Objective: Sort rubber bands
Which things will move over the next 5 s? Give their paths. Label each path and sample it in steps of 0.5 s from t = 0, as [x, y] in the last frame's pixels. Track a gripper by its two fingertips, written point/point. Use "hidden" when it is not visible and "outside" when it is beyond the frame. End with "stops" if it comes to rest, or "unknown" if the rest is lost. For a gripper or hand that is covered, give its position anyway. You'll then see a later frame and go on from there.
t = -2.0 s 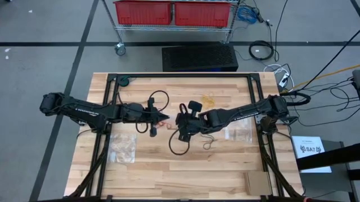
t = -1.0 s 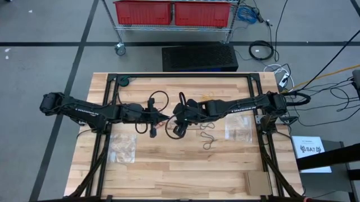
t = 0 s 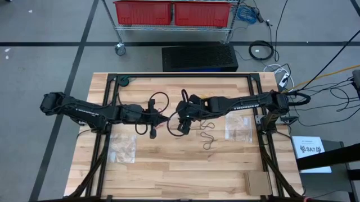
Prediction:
black rubber band: [207, 126] [207, 126] hidden [207, 126] hidden hidden hidden hidden [183, 121] [180, 122] [178, 124]
robot's right gripper: [179, 118]/[181, 112] [202, 114]/[206, 106] [205, 129]/[207, 121] [206, 124]/[206, 117] [204, 128]/[204, 122] [205, 127]/[205, 127] [205, 128]/[205, 128] [197, 125]/[197, 125] [185, 118]/[185, 118] [181, 122]/[181, 122] [181, 125]/[181, 125]

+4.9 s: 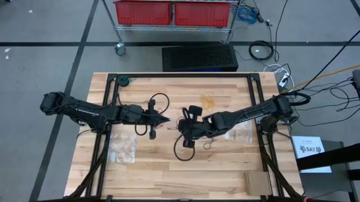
black rubber band: [179, 123] [174, 126] [182, 117] [181, 116] [198, 112] hidden [208, 137] stops
robot's right gripper: [181, 125]/[181, 125] [181, 122]/[181, 122] [184, 115]/[184, 115] [183, 116]/[183, 116] [201, 115]/[201, 115] [207, 130]/[207, 130] [202, 127]/[204, 121] [183, 119]/[183, 119] [179, 118]/[179, 118] [183, 121]/[183, 121] [180, 123]/[180, 123]

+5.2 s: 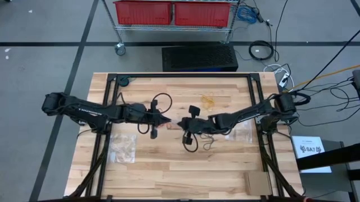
black rubber band: [208, 135] [208, 135] [208, 135] [208, 135] [208, 135] [208, 135] [208, 135] hidden [202, 125] hidden hidden
robot's right gripper: [178, 123]/[178, 123] [178, 117]/[178, 116] [174, 121]/[174, 121] [172, 118]/[173, 116] [170, 128]/[173, 119] [180, 125]/[182, 117] [191, 122]/[194, 114] [203, 129]/[206, 122] [205, 131]/[207, 125] [204, 129]/[205, 126] [201, 132]/[201, 132]

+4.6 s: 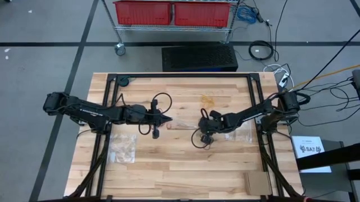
robot's right gripper: [204, 128]/[205, 128] [200, 133]/[200, 133] [189, 128]/[189, 128] [188, 123]/[188, 123] [184, 125]/[184, 125] [180, 119]/[180, 119] [179, 119]/[179, 119] [180, 124]/[181, 118] [178, 121]/[180, 115] [182, 119]/[183, 113] [193, 126]/[195, 120]

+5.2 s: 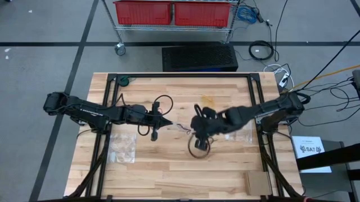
robot's right gripper: [192, 133]/[194, 128] [190, 137]/[191, 133] [186, 147]/[187, 143] [188, 131]/[191, 128] [189, 126]/[190, 125] [188, 126]/[188, 126] [187, 124]/[187, 124] [185, 128]/[185, 128] [183, 132]/[184, 129] [183, 141]/[185, 135] [187, 134]/[189, 128]

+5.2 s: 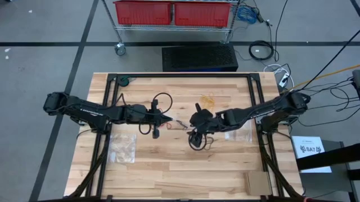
robot's right gripper: [187, 132]/[190, 126] [186, 128]/[188, 124] [187, 126]/[187, 125] [187, 124]/[187, 124] [187, 131]/[189, 126] [188, 128]/[189, 126] [188, 126]/[188, 126] [188, 127]/[188, 127] [187, 126]/[187, 125] [186, 125]/[187, 124] [188, 123]/[188, 122]

